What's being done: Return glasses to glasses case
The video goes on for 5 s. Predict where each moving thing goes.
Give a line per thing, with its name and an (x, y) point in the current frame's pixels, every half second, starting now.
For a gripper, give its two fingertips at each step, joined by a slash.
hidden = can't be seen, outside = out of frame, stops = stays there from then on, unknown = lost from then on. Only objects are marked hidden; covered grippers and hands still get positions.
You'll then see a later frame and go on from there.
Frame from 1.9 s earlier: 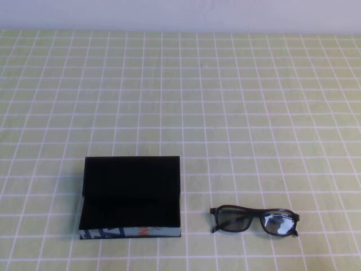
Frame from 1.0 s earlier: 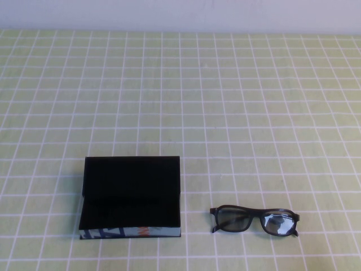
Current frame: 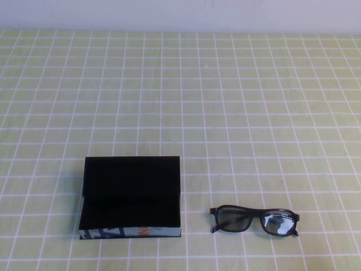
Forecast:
robot's right gripper: outside outside (358, 240)/(358, 240) (340, 238)/(340, 238) (279, 244)/(279, 244) (267, 230)/(266, 221) (259, 225)/(256, 204) (255, 221)/(252, 199) (256, 225)/(253, 204) (257, 228)/(254, 208) (259, 228)/(257, 214)

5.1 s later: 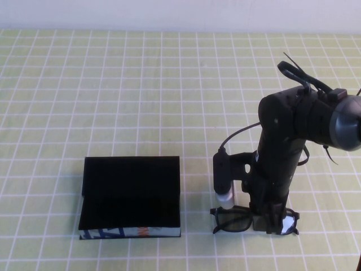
black sunglasses: (255, 220) (256, 222) (217, 217) (178, 211) (139, 205) (136, 208) (133, 210) (134, 213) stops
robot's right gripper: (259, 228)/(257, 215) (259, 226)/(258, 220) (262, 227)/(261, 224) (204, 201)/(204, 198) (143, 205)/(143, 202) (133, 210)/(133, 207) (134, 211)/(134, 209) (137, 213)/(137, 211) (137, 214)/(137, 209) (132, 209)/(132, 200) (142, 161)/(143, 159)

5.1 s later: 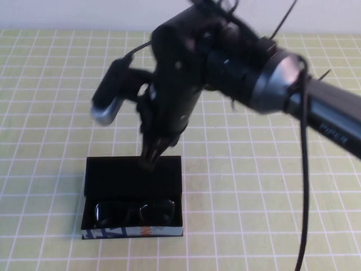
black glasses case: (133, 198) (133, 198) (133, 198) (133, 198) (133, 198) (133, 198) (133, 198) (133, 198) (133, 198) (132, 208) (131, 216)
robot's left gripper: outside outside outside (60, 252)/(60, 252) (109, 243)/(109, 243) (115, 244)/(115, 244) (117, 244)/(117, 244) (117, 244)/(117, 244) (117, 244)/(117, 244) (113, 242)/(113, 242) (102, 239)/(102, 239)
robot's right gripper: (156, 144)/(157, 143) (194, 106)/(194, 106) (187, 104)/(187, 104) (181, 112)/(181, 112) (175, 124)/(175, 124) (168, 120)/(168, 120) (163, 139)/(163, 139) (164, 153)/(164, 153) (154, 159)/(154, 159) (154, 197)/(154, 197) (158, 203)/(158, 203)

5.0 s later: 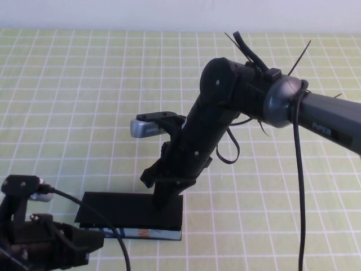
robot's left gripper: (102, 239)/(102, 239) (79, 212)/(79, 212) outside outside outside outside outside outside outside outside outside
robot's right gripper: (158, 203)/(158, 203) (159, 207)/(159, 207) (195, 165)/(195, 165) (321, 233)/(321, 233) (350, 240)/(350, 240) (339, 260)/(339, 260) outside outside stops

